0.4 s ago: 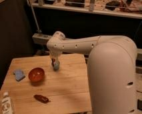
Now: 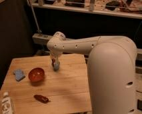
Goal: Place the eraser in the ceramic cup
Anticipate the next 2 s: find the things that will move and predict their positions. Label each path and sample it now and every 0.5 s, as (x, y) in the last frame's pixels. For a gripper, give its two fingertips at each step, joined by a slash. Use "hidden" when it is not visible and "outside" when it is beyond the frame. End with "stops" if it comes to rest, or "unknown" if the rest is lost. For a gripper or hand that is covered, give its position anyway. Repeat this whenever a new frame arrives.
robot's right gripper: (54, 56)/(58, 55) (50, 57)/(63, 53) (50, 58)/(64, 54) (50, 59)/(64, 54) (49, 53)/(64, 50)

